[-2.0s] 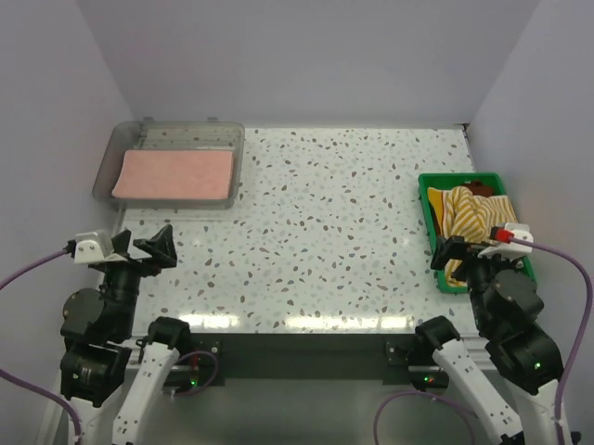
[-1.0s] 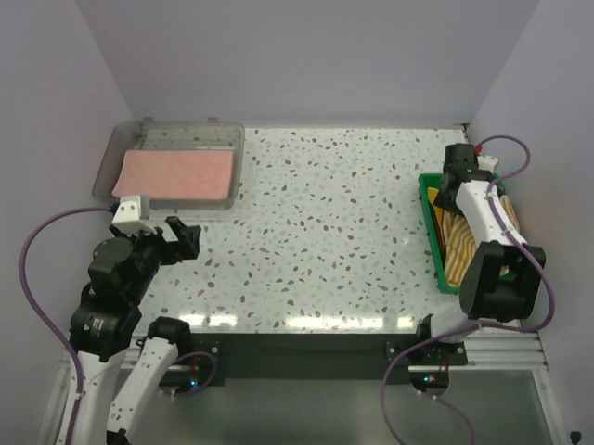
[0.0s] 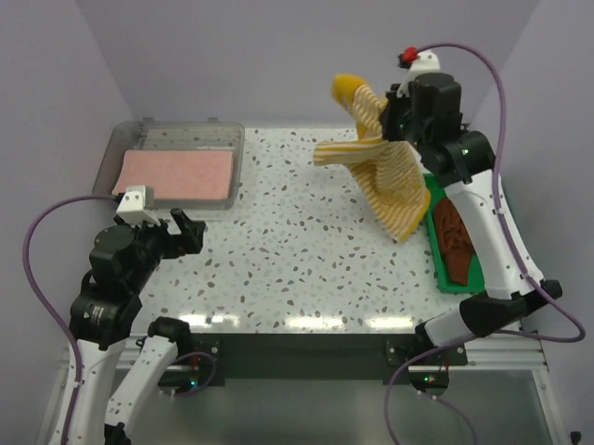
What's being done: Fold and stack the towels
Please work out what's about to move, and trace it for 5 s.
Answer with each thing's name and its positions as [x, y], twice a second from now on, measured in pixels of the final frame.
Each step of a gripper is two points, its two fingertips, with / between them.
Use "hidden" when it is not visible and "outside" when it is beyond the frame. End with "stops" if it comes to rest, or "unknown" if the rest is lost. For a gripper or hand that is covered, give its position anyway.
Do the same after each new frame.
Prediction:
yellow striped towel: [381, 162] [352, 194] [324, 227] [296, 259] [295, 260] [293, 261] [282, 270] [278, 279] stops
robot's left gripper: [169, 223]/[204, 221] [178, 224]/[212, 224] [231, 227]/[256, 226] [280, 227]/[303, 229] [280, 237]/[303, 240] [289, 243]/[293, 243] [269, 256]/[269, 256] [238, 250]/[263, 249] [271, 201]/[292, 204] [279, 203]/[293, 207] [288, 204]/[297, 206]
robot's right gripper: [381, 117]/[381, 117] [297, 272]/[322, 254] [349, 211]/[364, 211] [347, 222]/[356, 223] [343, 216]/[352, 217] [348, 215]/[348, 215] [364, 227]/[364, 227] [373, 238]/[373, 238] [370, 238]/[370, 238] stops

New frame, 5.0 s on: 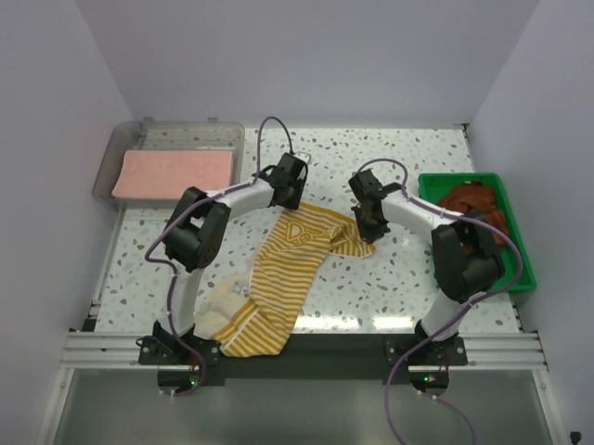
yellow striped towel: [278, 279] [278, 279] [297, 189] [312, 102] [328, 121] [328, 145] [328, 169] [328, 192] [327, 205] [327, 218] [327, 228]
robot's left gripper: [289, 204]/[297, 206] [291, 203]/[291, 203] [268, 97]/[268, 97] [247, 41]/[247, 41] [204, 40]/[204, 40] [235, 0]/[235, 0] [262, 51]/[262, 51] [273, 110]/[273, 110] [271, 160]/[271, 160] [269, 197]/[269, 197] [268, 209]/[268, 209]
robot's right gripper: [369, 241]/[369, 241] [368, 239]/[368, 239] [376, 132]/[376, 132] [418, 56]/[418, 56] [471, 60]/[471, 60] [443, 8]/[443, 8] [396, 51]/[396, 51] [385, 108]/[385, 108] [391, 169]/[391, 169] [389, 208]/[389, 208] [390, 214]/[390, 214]

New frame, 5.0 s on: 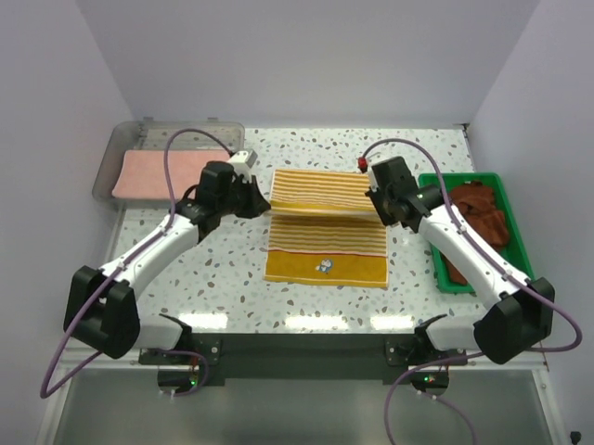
yellow striped towel: [327, 228] [327, 229] [326, 226] [326, 217] [326, 216] [325, 221] [326, 220] [327, 219] [328, 210] [325, 209] [321, 214]
robot's left gripper: [267, 206]/[267, 206] [267, 244]/[267, 244] [266, 241]/[266, 241] [267, 218]/[267, 218] [268, 209]/[268, 209] [266, 224]/[266, 224] [267, 245]/[267, 245] [269, 242]/[269, 242] [269, 223]/[269, 223] [267, 216]/[267, 216] [262, 215]/[262, 215]
robot's right gripper: [391, 212]/[391, 212] [379, 243]/[379, 243] [373, 248]/[373, 248] [374, 236]/[374, 236] [383, 224]/[383, 224] [385, 232]/[385, 232] [379, 254]/[379, 254] [377, 255]/[377, 255] [374, 242]/[374, 242] [377, 231]/[377, 231] [378, 230]/[378, 230]

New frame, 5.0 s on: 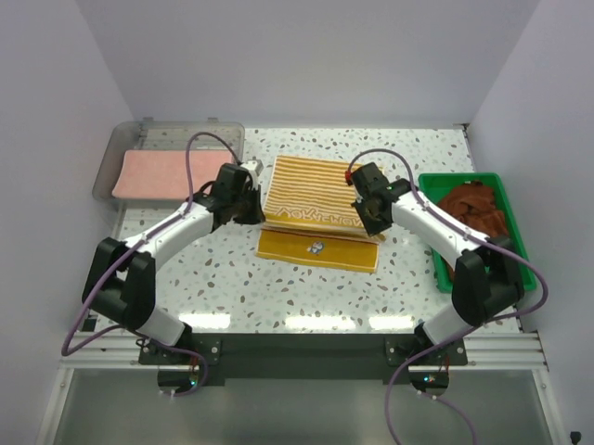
robot's left gripper: [262, 218]/[262, 218] [261, 217]/[261, 217] [260, 234]/[260, 234] [254, 215]/[254, 215] [257, 240]/[257, 240] [249, 248]/[254, 248] [228, 249]/[255, 248] [221, 247]/[250, 245] [207, 239]/[237, 238] stops
robot's right gripper: [378, 231]/[378, 231] [377, 230]/[377, 230] [375, 243]/[375, 243] [375, 227]/[375, 227] [370, 253]/[370, 253] [369, 265]/[377, 259] [346, 264]/[361, 254] [302, 254]/[320, 241] [290, 266]/[305, 254] [284, 286]/[294, 274] [270, 255]/[275, 250]

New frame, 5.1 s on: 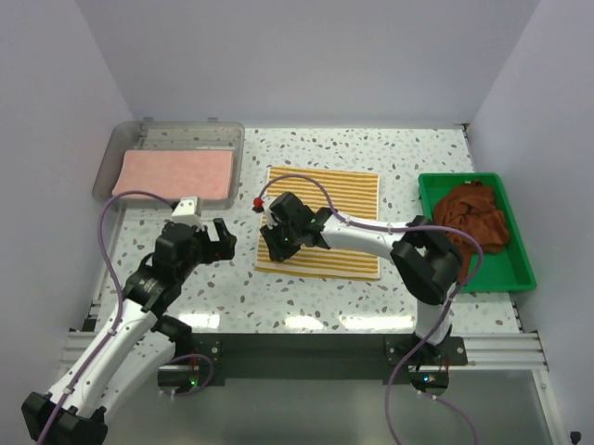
yellow striped towel: [319, 223] [319, 223] [319, 223] [318, 224] [310, 241] [310, 242] [310, 242] [309, 242] [308, 243] stops
robot's left gripper: [204, 239]/[234, 238] [215, 241]/[243, 241] [264, 246]/[283, 248] [271, 261]/[279, 261] [246, 280]/[265, 279] [243, 285]/[254, 284] [247, 286]/[249, 286] [246, 287]/[248, 286] [245, 288]/[247, 288] [244, 290]/[245, 290] [242, 291]/[244, 291]
robot's right gripper: [271, 259]/[275, 256] [281, 271]/[286, 268] [361, 253]/[367, 253] [367, 274]/[373, 275] [371, 291]/[377, 293] [374, 288]/[382, 290] [374, 292]/[381, 294] [368, 289]/[376, 291] [369, 287]/[376, 289] [348, 282]/[356, 282] [366, 297]/[369, 297]

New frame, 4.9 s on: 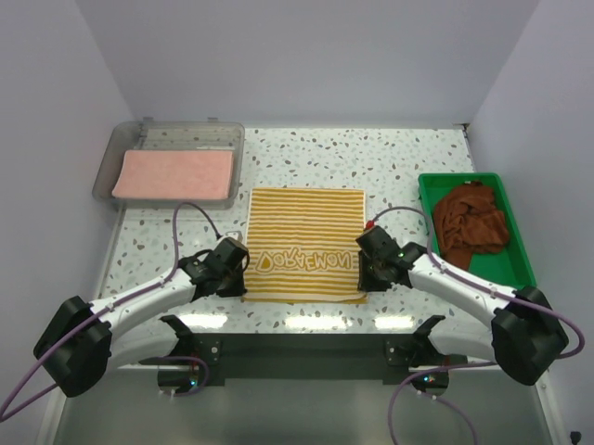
yellow striped towel: [305, 246] [306, 247] [306, 248] [307, 249] [312, 257] [315, 259] stops
robot's left gripper: [243, 291]/[244, 291] [242, 293]/[244, 293] [237, 273]/[259, 270] [260, 269]/[277, 269] [254, 283]/[275, 284] [251, 189]/[272, 195] [263, 184]/[277, 193] [264, 186]/[278, 196] [266, 188]/[276, 198] [269, 195]/[276, 202] [267, 196]/[273, 203]
robot's right gripper: [358, 288]/[364, 288] [370, 297]/[374, 297] [349, 264]/[360, 263] [339, 268]/[349, 266] [345, 284]/[359, 281] [343, 202]/[360, 196] [359, 197]/[372, 193] [358, 204]/[369, 198] [362, 203]/[362, 203] stops

